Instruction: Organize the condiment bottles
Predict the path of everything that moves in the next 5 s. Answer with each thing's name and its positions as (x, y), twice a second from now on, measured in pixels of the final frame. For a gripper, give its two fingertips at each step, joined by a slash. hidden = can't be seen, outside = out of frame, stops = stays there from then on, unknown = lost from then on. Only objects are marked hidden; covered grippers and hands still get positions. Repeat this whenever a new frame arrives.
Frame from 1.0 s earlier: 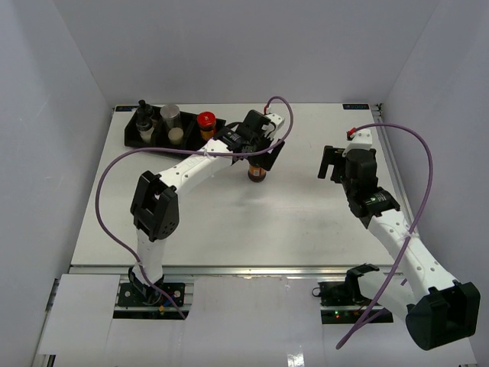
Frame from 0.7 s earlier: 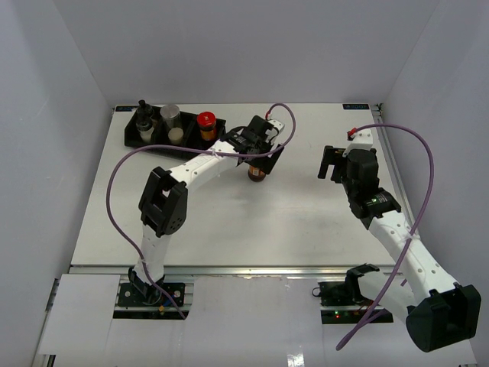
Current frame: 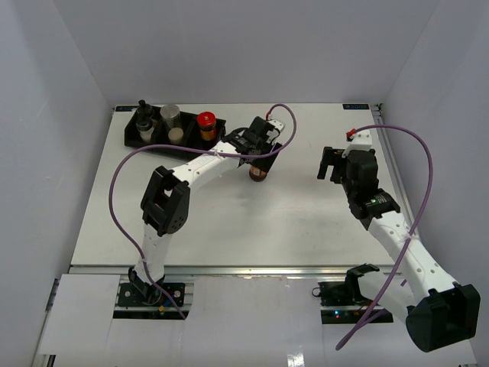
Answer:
red-lidded sauce jar: (259, 167) (219, 149) (200, 136) (193, 132) (194, 137) (193, 138) (193, 138) (193, 138) hidden (193, 138) (193, 138)
robot's left gripper: (250, 157)/(267, 166) (210, 139)/(229, 143) (187, 125)/(207, 127) (180, 119)/(200, 121) (185, 131)/(204, 134) (187, 133)/(205, 135) (184, 133)/(206, 135) (181, 121)/(205, 123) (219, 157)/(243, 162) (206, 177)/(229, 182) (203, 179)/(227, 184)
robot's right gripper: (322, 162)/(350, 163) (321, 162)/(348, 163) (319, 162)/(346, 163) (319, 162)/(346, 162) (319, 162)/(346, 162) (319, 161)/(346, 162) (319, 161)/(346, 162) (313, 163)/(338, 161) (304, 176)/(327, 174) (302, 184)/(324, 181) (302, 185)/(323, 181)

